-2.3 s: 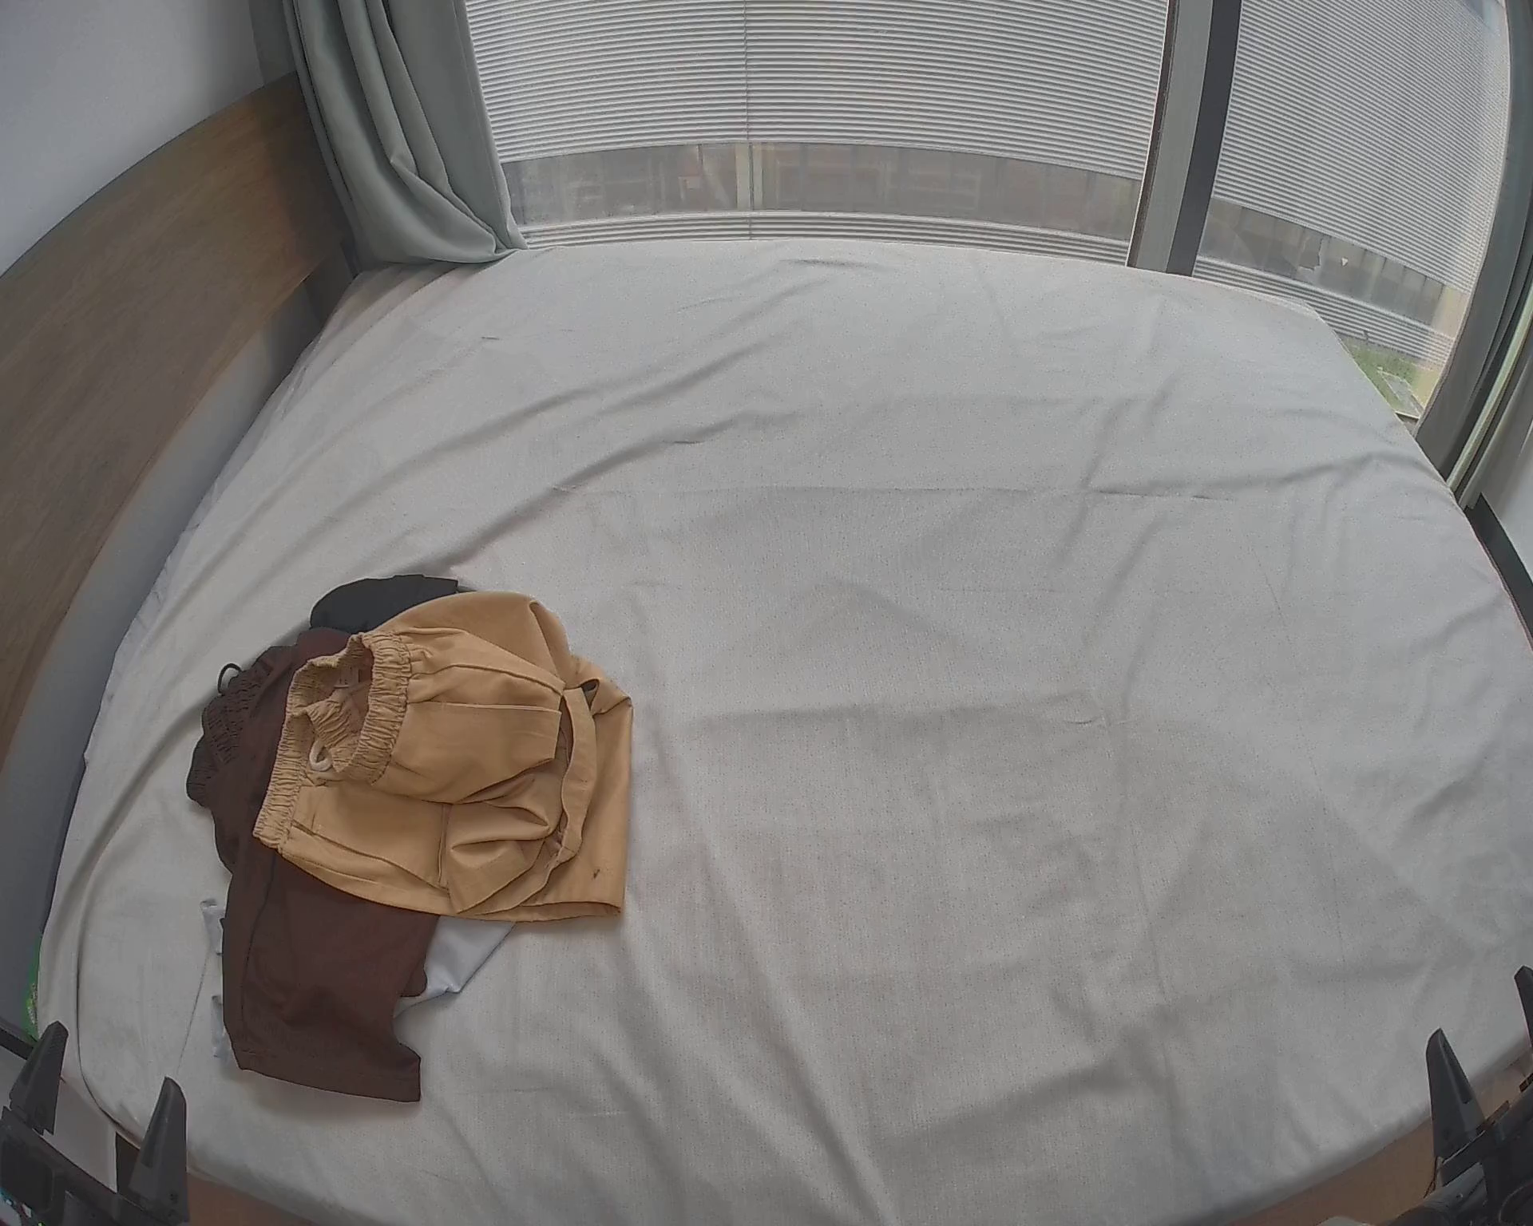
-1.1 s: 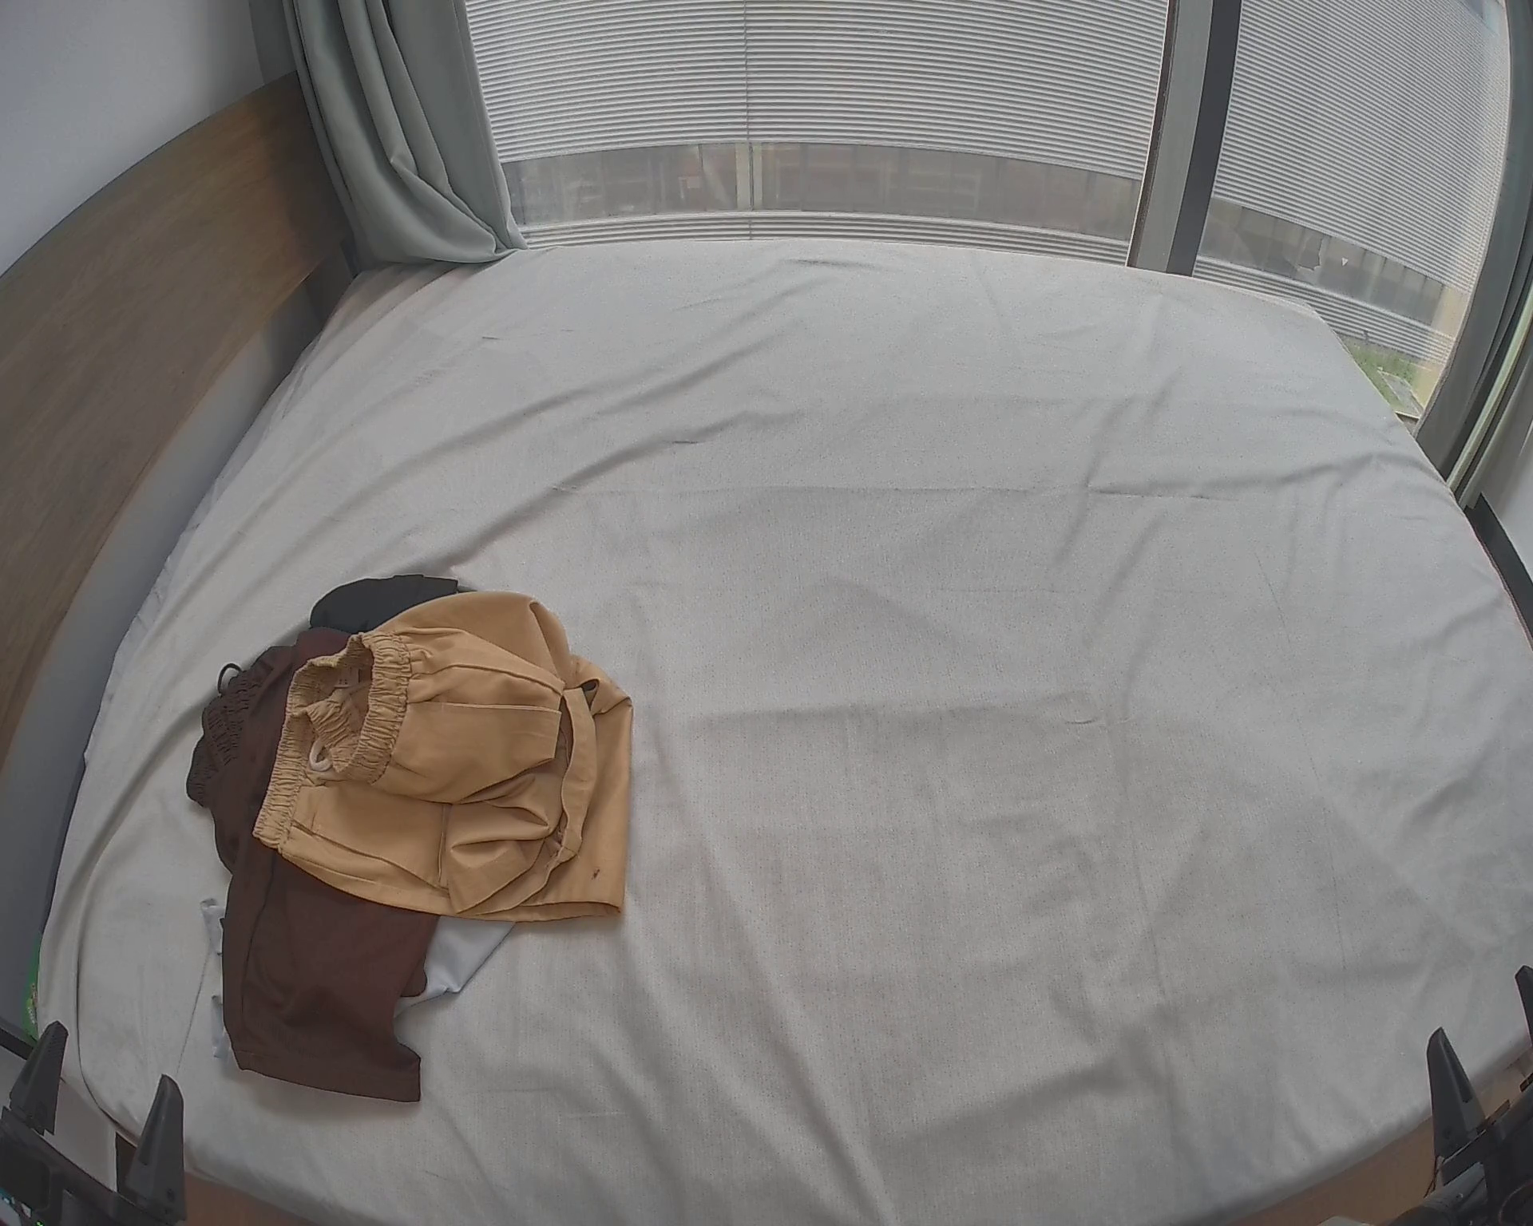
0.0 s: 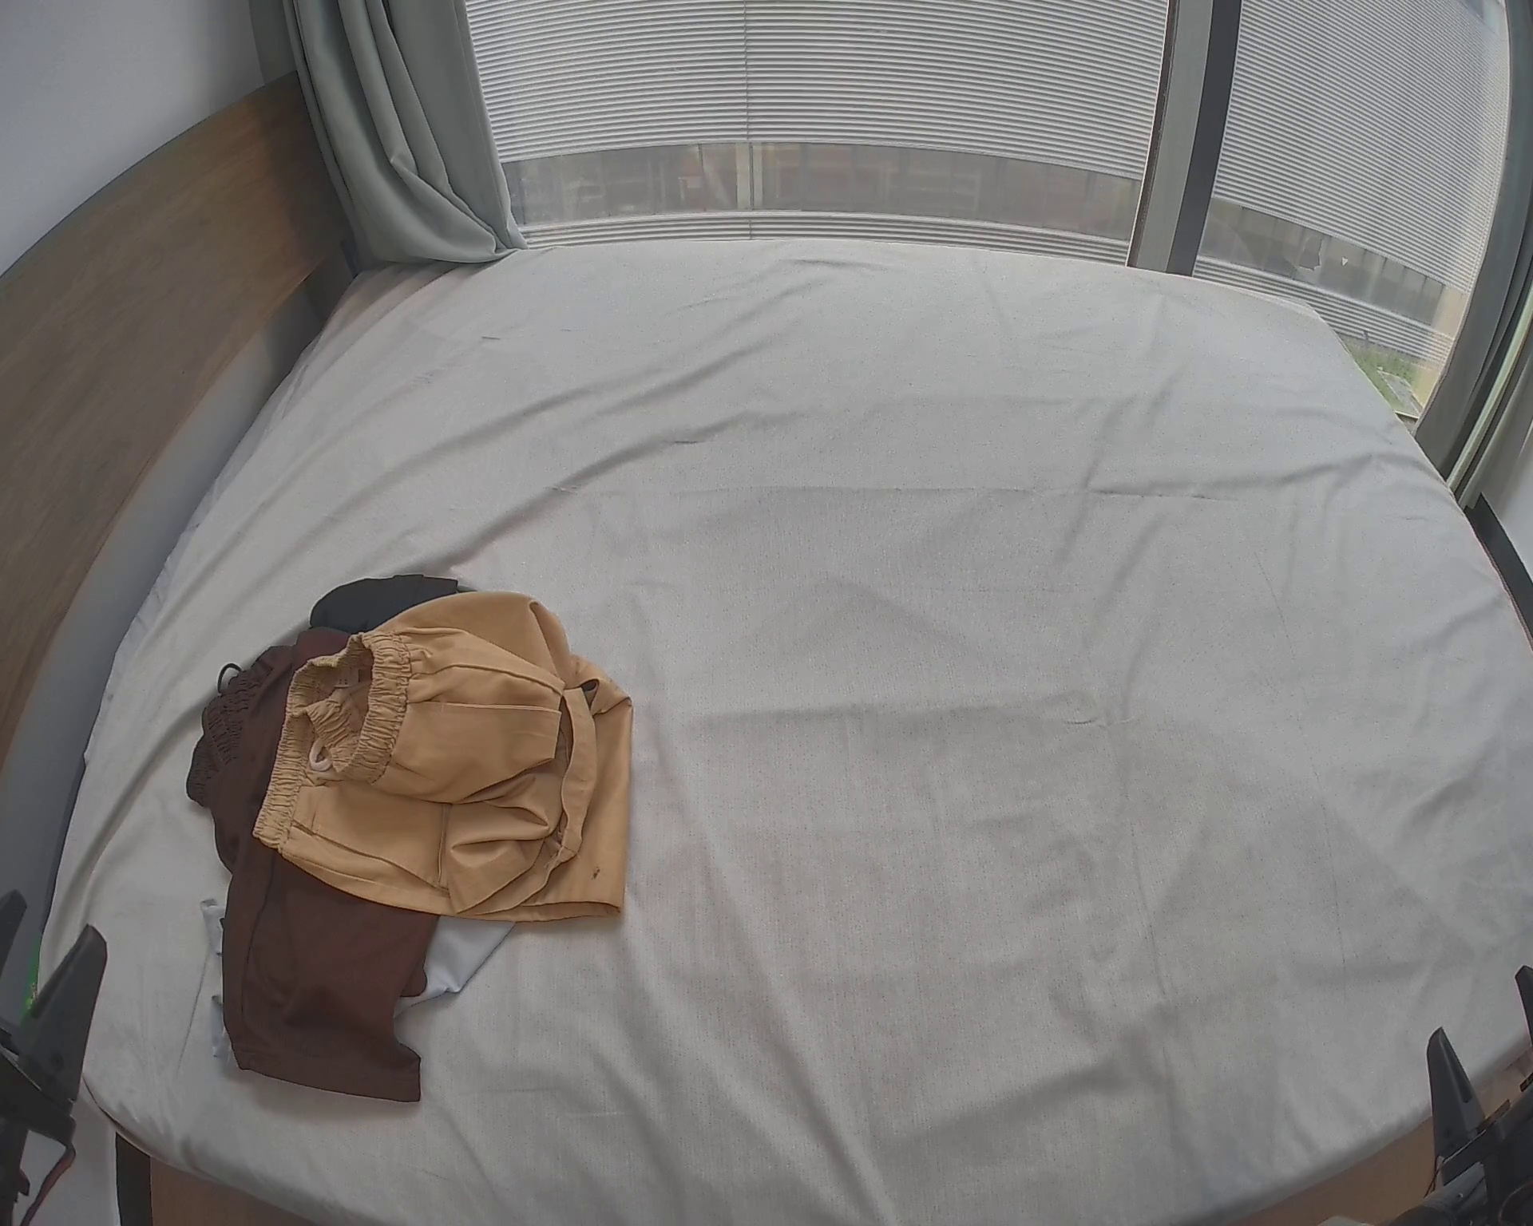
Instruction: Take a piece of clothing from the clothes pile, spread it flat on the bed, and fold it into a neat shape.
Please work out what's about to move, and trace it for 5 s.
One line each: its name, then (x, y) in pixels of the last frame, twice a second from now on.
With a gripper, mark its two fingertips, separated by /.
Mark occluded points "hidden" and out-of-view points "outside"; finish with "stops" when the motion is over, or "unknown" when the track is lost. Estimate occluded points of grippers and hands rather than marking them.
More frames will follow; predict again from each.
robot's left gripper: (23, 898)/(97, 937) (69, 793)/(141, 802) (132, 754)/(203, 748) (189, 758)/(266, 760) (243, 740)/(319, 735) (282, 715)/(357, 703) (338, 697)/(414, 683) (370, 684)/(445, 672) (419, 681)/(495, 674) (432, 692)/(503, 687) (462, 701)/(467, 701)

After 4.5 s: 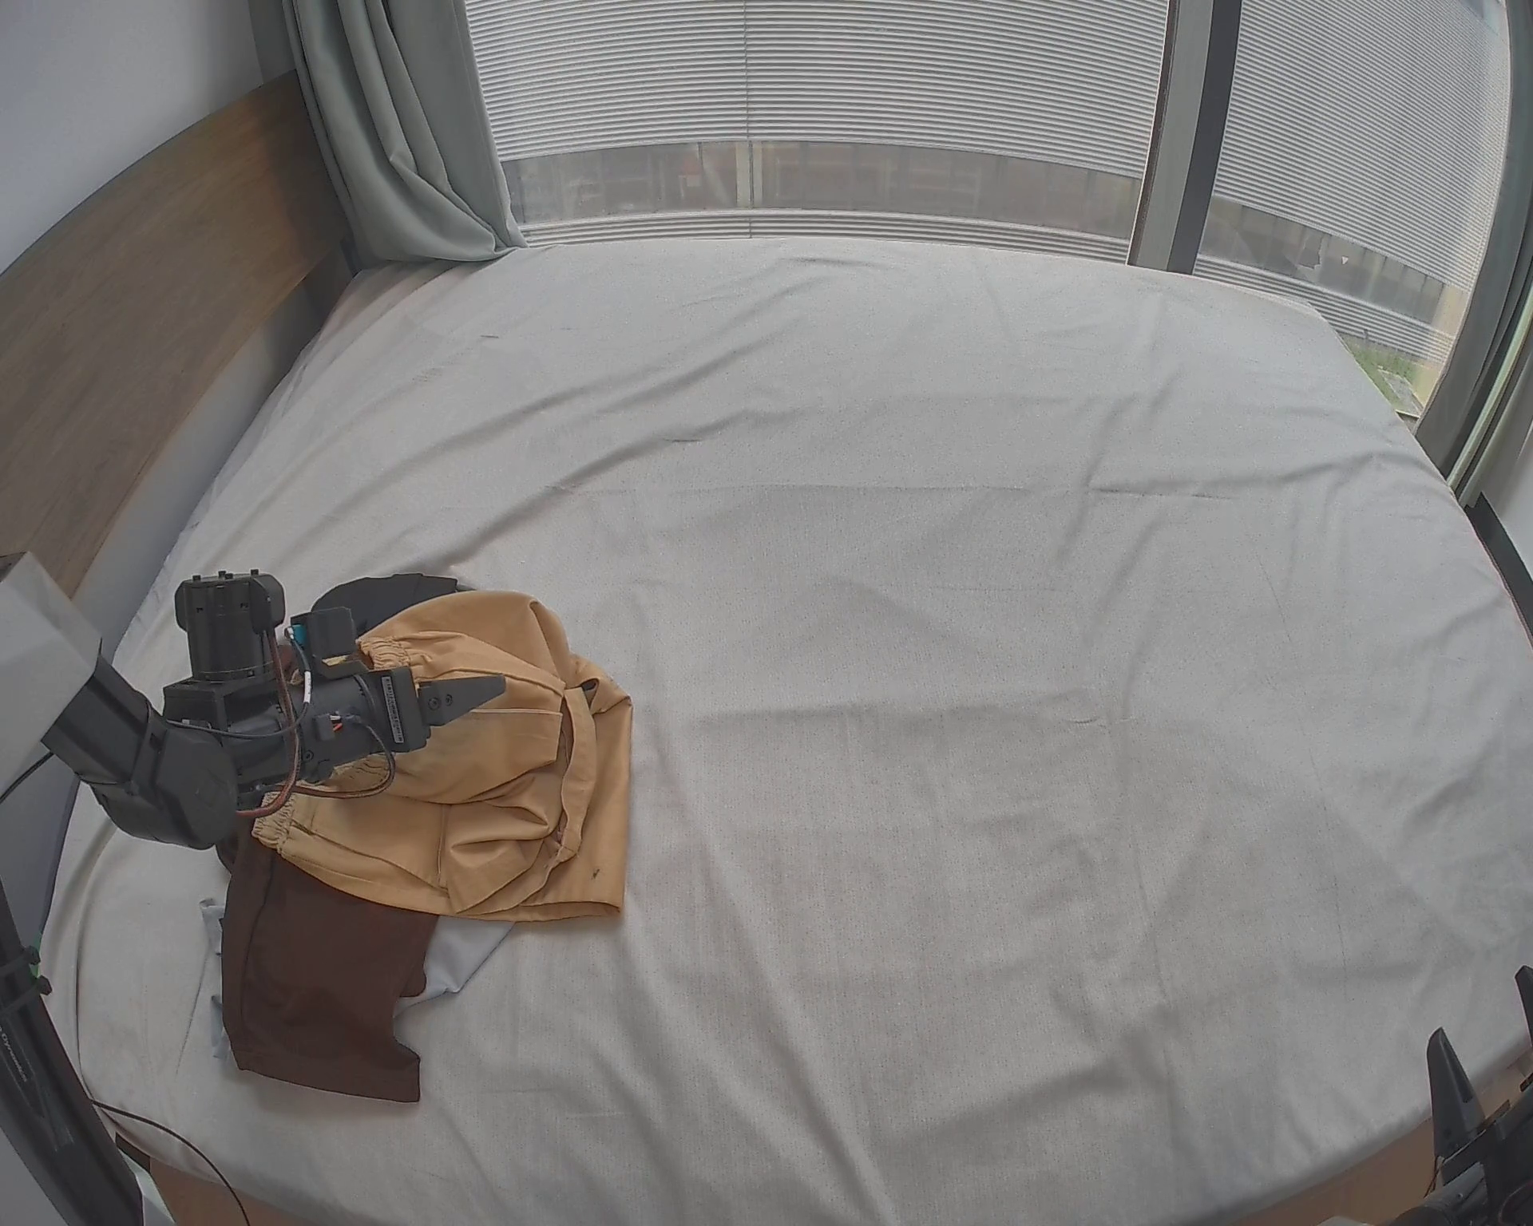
tan drawstring shorts: (462, 764) (462, 761) (462, 760) (468, 761) (483, 768) (508, 773) (570, 783) (661, 795) (1006, 781) (910, 831) (830, 874)
robot's left gripper: (432, 692)/(503, 687) (462, 701)/(467, 701) (440, 710)/(444, 709) (426, 724)/(430, 724) (432, 758)/(436, 759) (496, 741)/(500, 741) (577, 625)/(581, 619) (789, 545)/(793, 537) (1154, 382)/(1156, 368) (955, 456)/(956, 443) (790, 660)/(792, 653)

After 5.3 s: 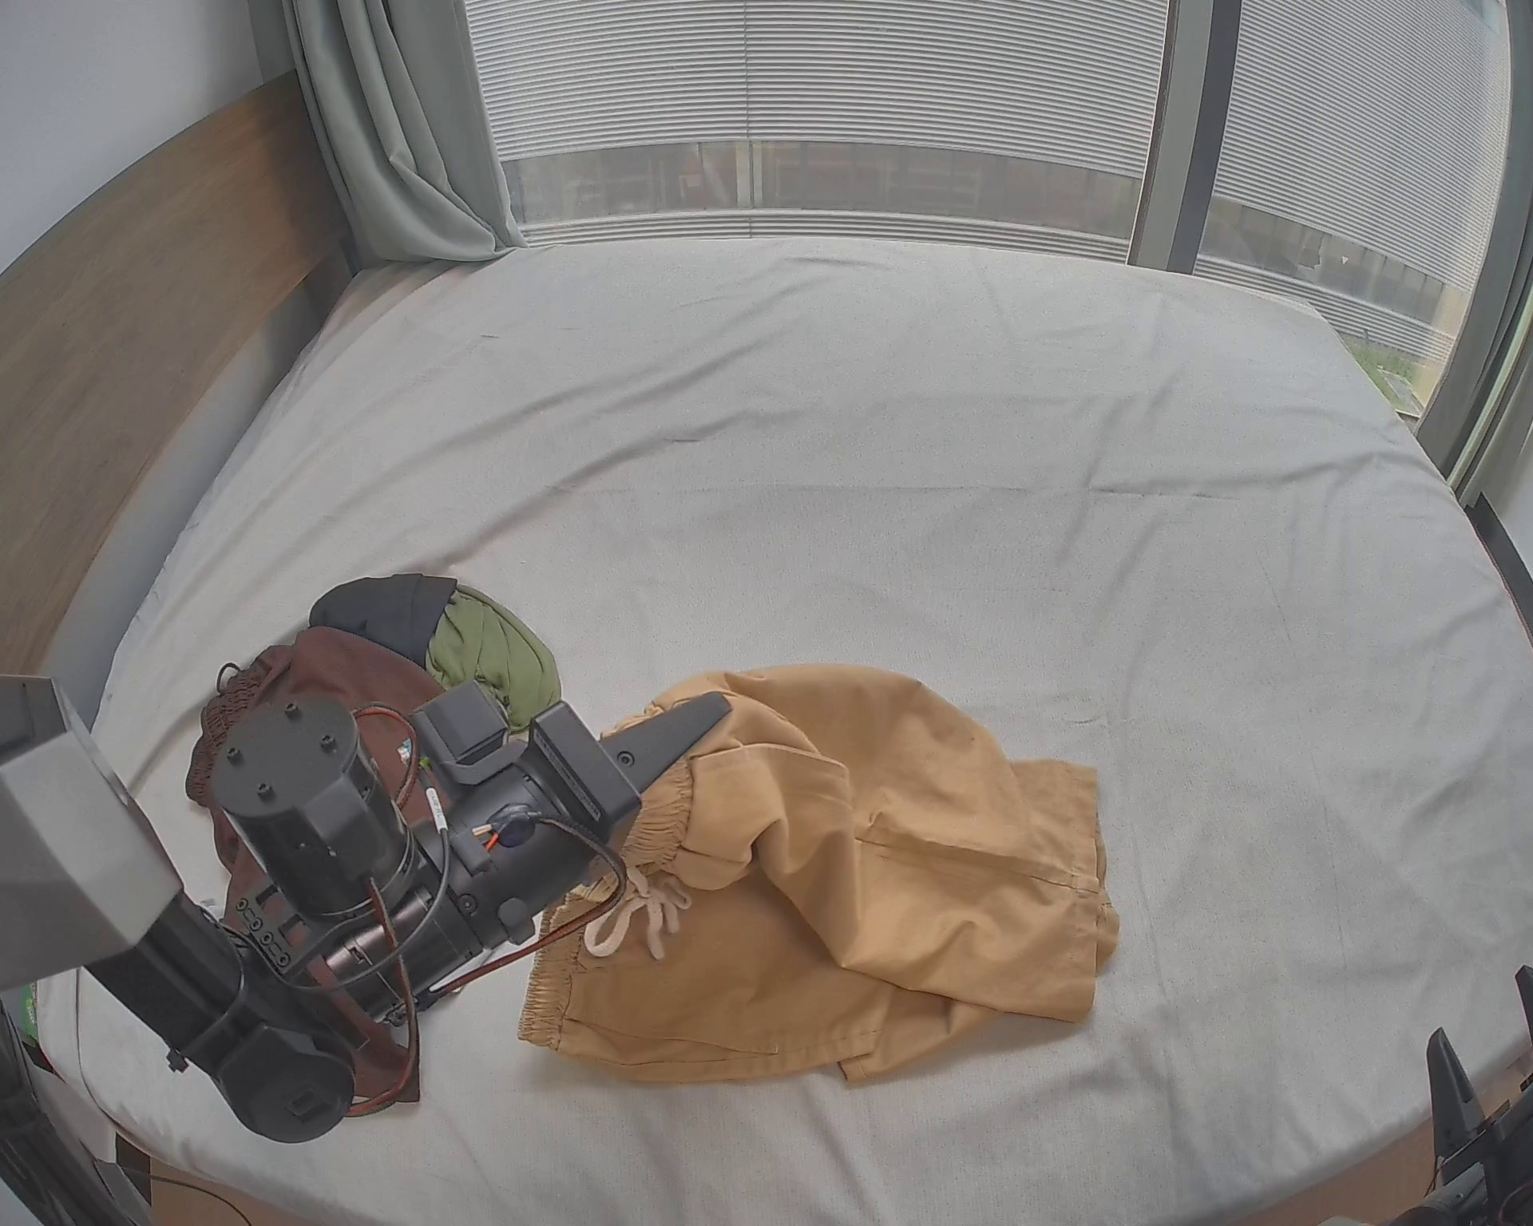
robot's left gripper: (716, 713)/(719, 708) (637, 734)/(642, 731) (548, 733)/(553, 731) (531, 746)/(536, 744) stops
robot's right gripper: (1439, 1030)/(1521, 970) (1439, 1030)/(1522, 970) (1439, 1030)/(1522, 969) (1437, 1033)/(1522, 968) (1436, 1034)/(1522, 968) (1436, 1034)/(1522, 968) (1483, 994)/outside outside (1513, 621)/outside (1372, 737)/(1424, 713) (1300, 795)/(1340, 773)

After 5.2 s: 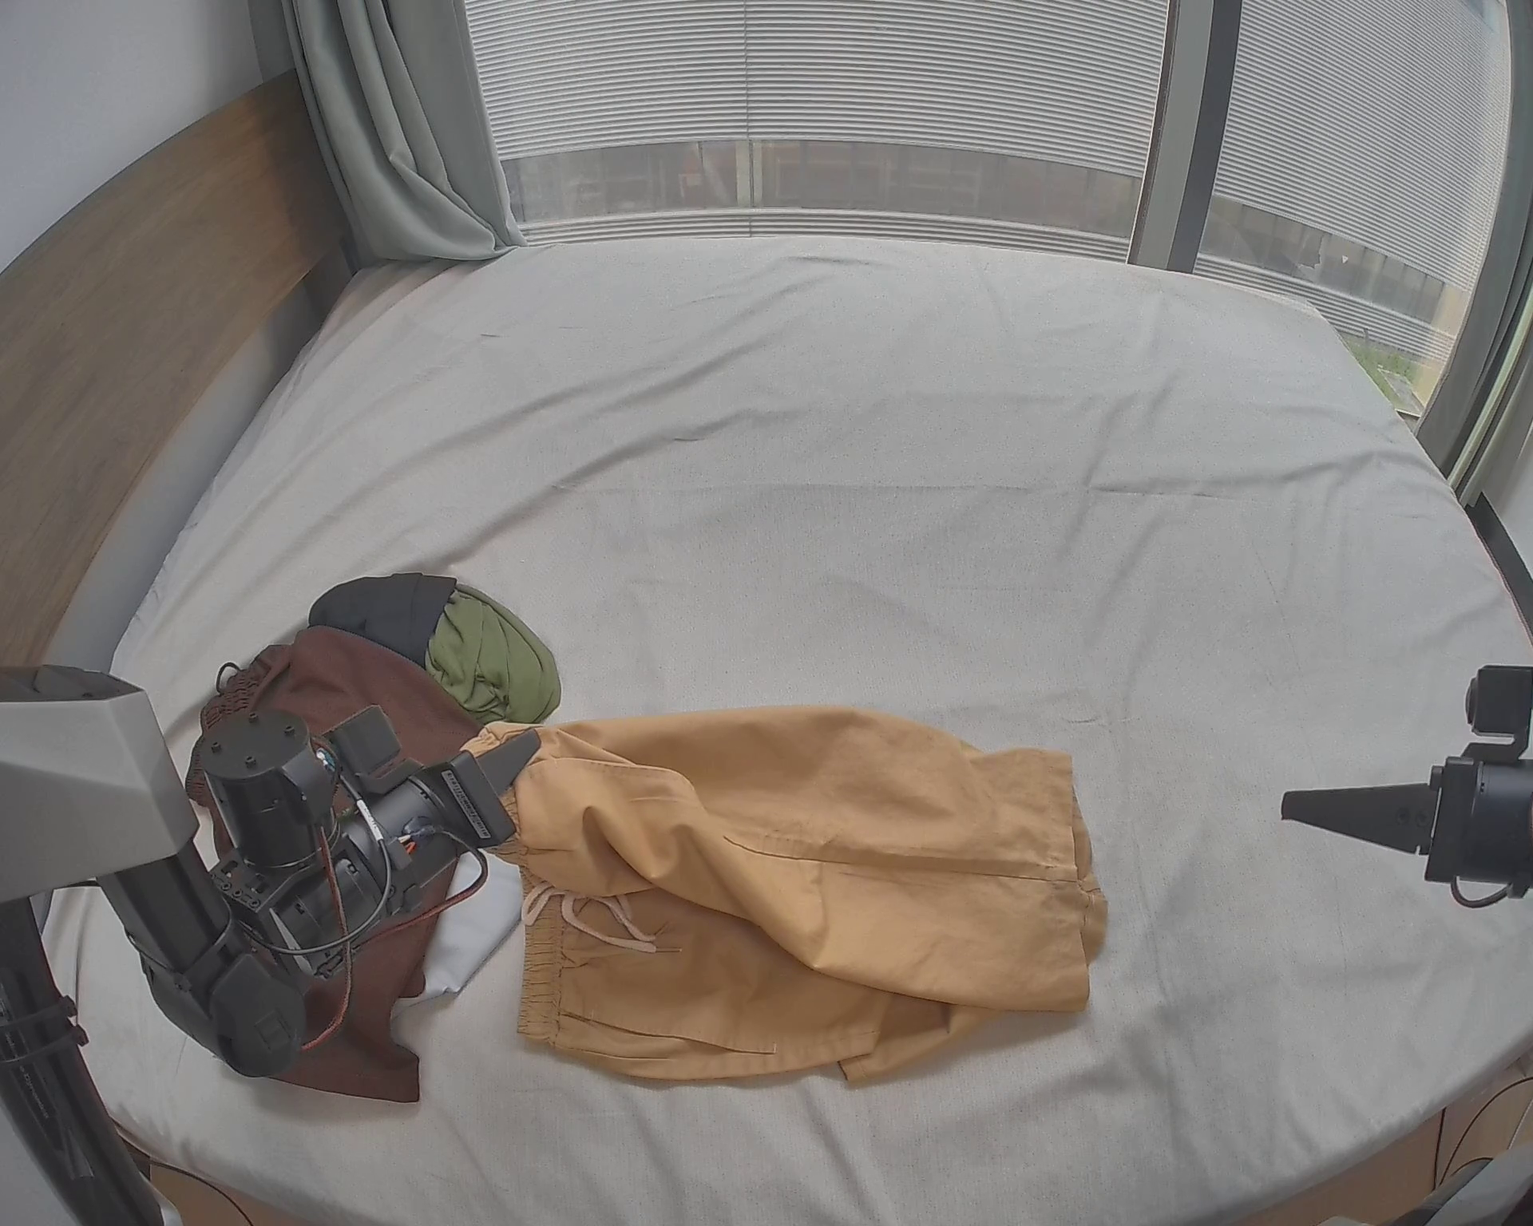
tan drawstring shorts: (790, 886) (787, 884) (786, 884) (786, 884) (786, 885) (786, 886) (786, 886) (786, 886) (784, 881) (780, 867) (777, 853)
robot's left gripper: (531, 743)/(535, 741) (520, 738)/(525, 737) (514, 736)/(518, 735) (516, 743)/(521, 742) (517, 744)/(521, 742) (517, 744)/(521, 743) (517, 744)/(521, 742) (517, 743)/(522, 741) (517, 739)/(522, 738) (522, 709)/(527, 707) (511, 671)/(514, 670)
robot's right gripper: (1287, 798)/(1321, 795) (1218, 759)/(1254, 775) (1154, 747)/(1192, 780) (1105, 782)/(1148, 813) (1071, 805)/(1116, 832) (1046, 835)/(1092, 863) (998, 837)/(1044, 868) (977, 833)/(1019, 867) (983, 856)/(1000, 869) (998, 839)/(1000, 841) (1024, 766)/(1025, 767)

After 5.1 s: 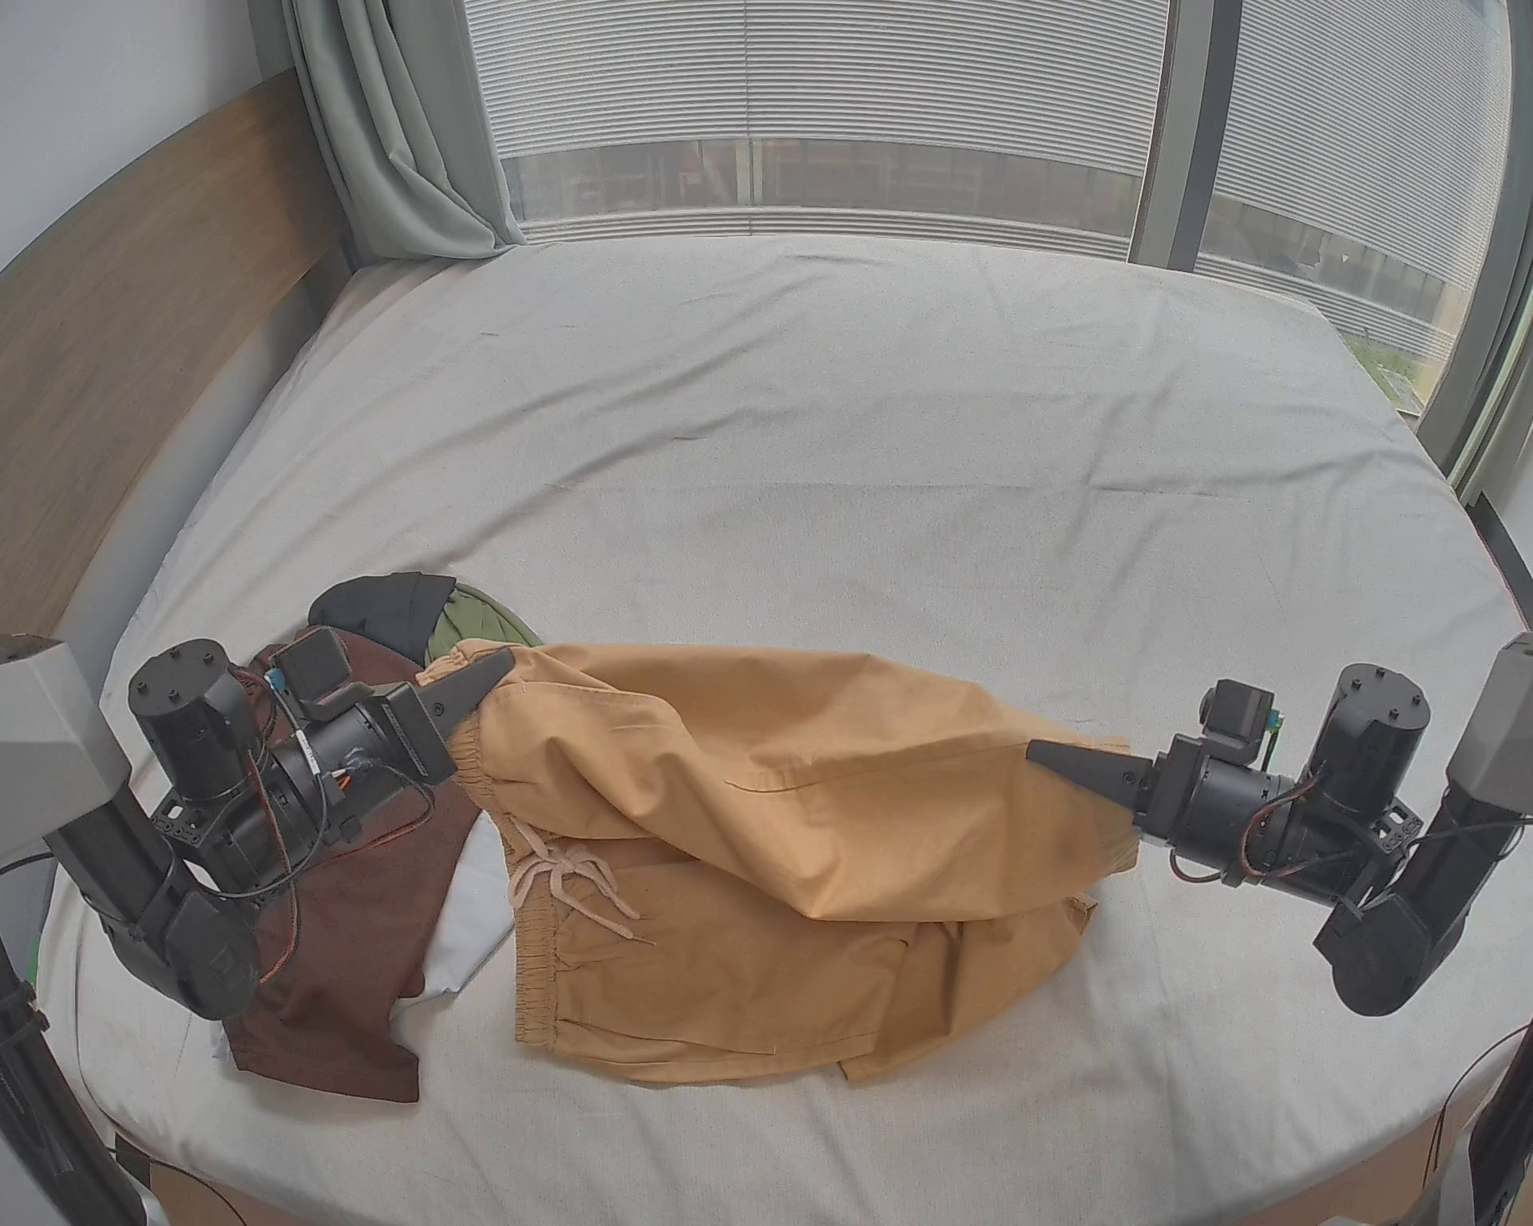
tan drawstring shorts: (776, 850) (776, 828) (780, 808) (783, 797) (785, 788) (785, 785) (783, 790) (784, 786) (785, 782) stops
robot's left gripper: (506, 662)/(510, 661) (488, 620)/(492, 619) (478, 597)/(482, 597) (463, 598)/(466, 597) (455, 595)/(459, 594) (457, 600)/(461, 600) (451, 601)/(454, 601) (451, 602)/(454, 601) (475, 589)/(479, 588) (490, 585)/(493, 584) (506, 578)/(509, 578)
robot's right gripper: (1031, 747)/(1032, 748) (1066, 675)/(1067, 676) (1103, 616)/(1103, 617) (1138, 579)/(1138, 581) (1157, 573)/(1157, 575) (1172, 573)/(1172, 575) (1171, 577)/(1172, 580) (1169, 578)/(1169, 581) (1137, 549)/(1137, 550) (1129, 544)/(1129, 546) (1113, 531)/(1114, 533)

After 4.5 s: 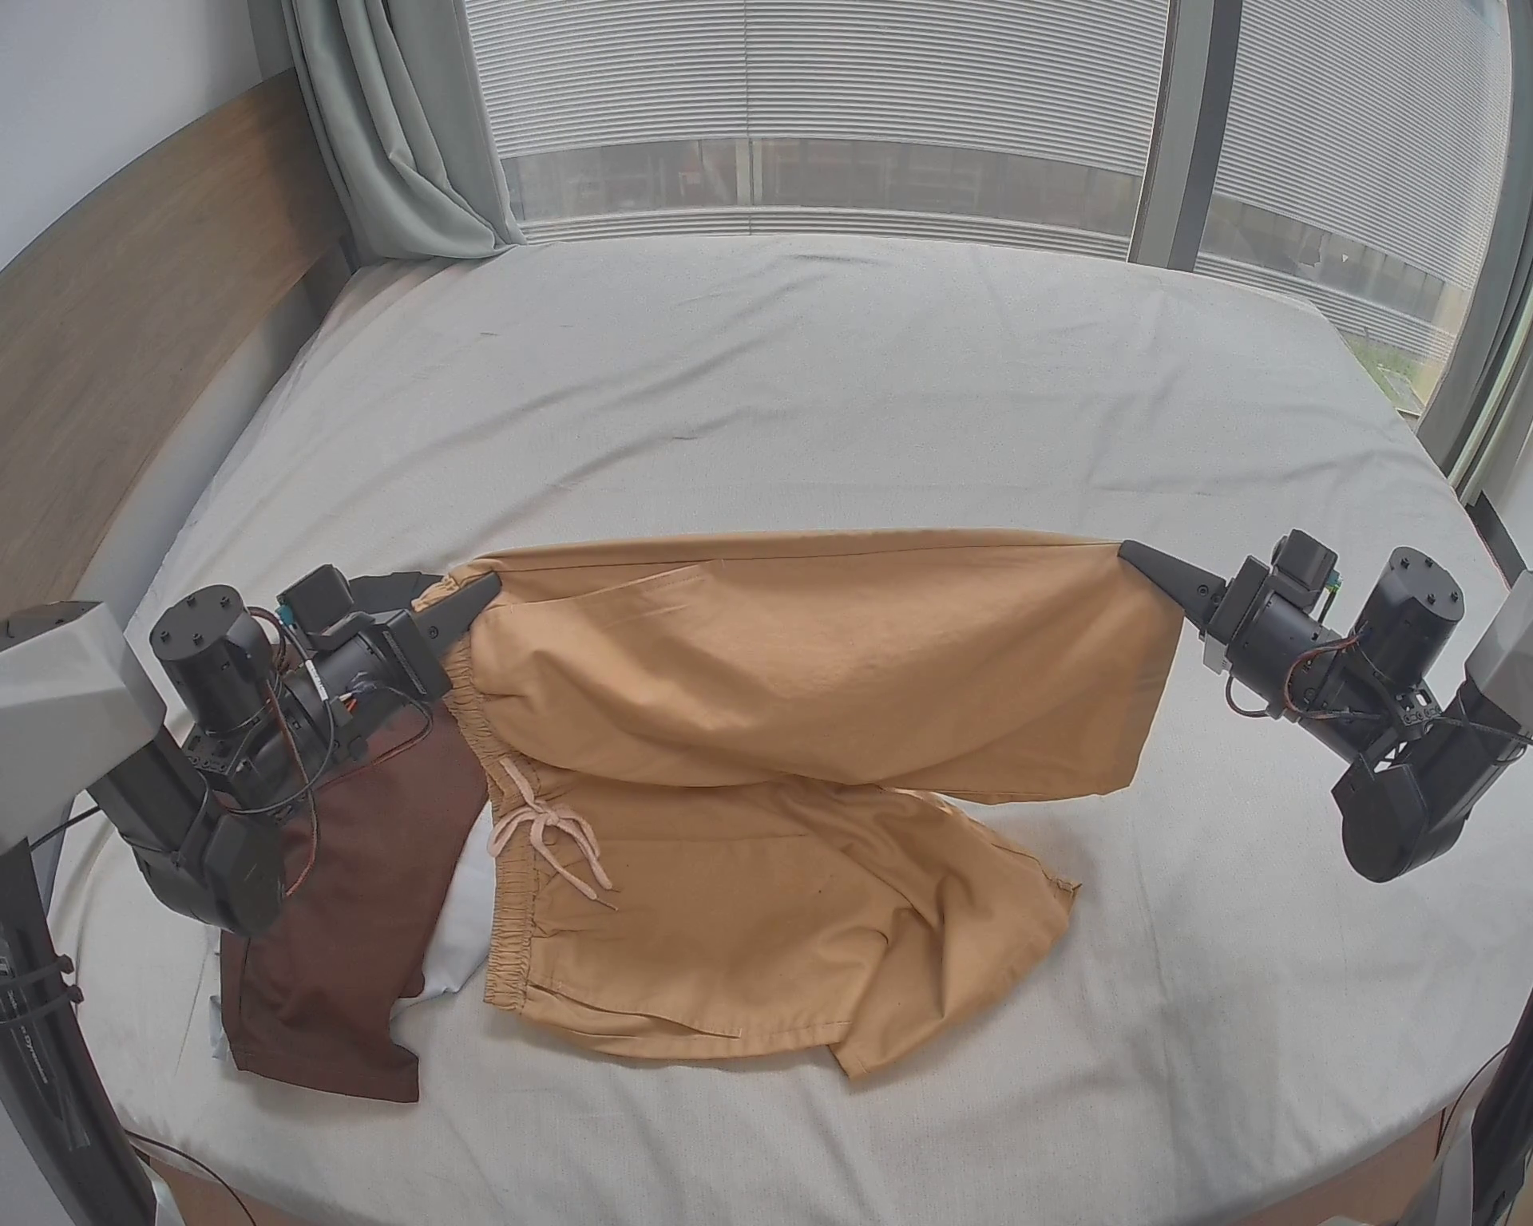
tan drawstring shorts: (786, 778) (787, 773) (788, 769) (786, 769) (784, 769) (777, 787) (771, 805) stops
robot's left gripper: (490, 585)/(493, 584) (506, 578)/(509, 578) (514, 558)/(518, 557) (527, 567)/(530, 565) (525, 562)/(529, 560) (520, 589)/(564, 548) (516, 627)/(563, 588) (482, 693)/(535, 656) (434, 755)/(492, 745) (415, 771)/(489, 802) (411, 793)/(489, 841)
robot's right gripper: (1129, 544)/(1129, 546) (1113, 531)/(1114, 533) (1093, 523)/(1094, 525) (1066, 512)/(1067, 514) (1049, 511)/(1050, 513) (1047, 510)/(1071, 546) (1045, 559)/(1073, 590) (1064, 619)/(1093, 649) (1079, 713)/(1109, 732) (1089, 766)/(1121, 771) (1092, 790)/(1124, 795)

